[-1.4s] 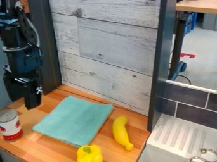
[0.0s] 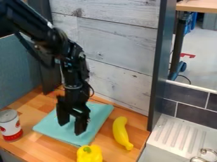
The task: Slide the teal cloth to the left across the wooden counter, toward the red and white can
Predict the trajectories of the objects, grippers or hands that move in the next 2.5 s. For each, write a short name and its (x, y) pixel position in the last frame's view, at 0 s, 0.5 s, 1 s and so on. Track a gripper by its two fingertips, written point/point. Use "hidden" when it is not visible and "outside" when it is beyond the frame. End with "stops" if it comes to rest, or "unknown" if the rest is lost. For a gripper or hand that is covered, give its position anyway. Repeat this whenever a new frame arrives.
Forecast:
teal cloth: (75, 120) (72, 119) (63, 117) (54, 113) (53, 112) (51, 111)
black robot gripper: (63, 124)/(79, 134) (62, 126)/(77, 136) (48, 125)/(63, 135) (32, 121)/(48, 130) (27, 117)/(45, 124) (23, 114)/(42, 120)

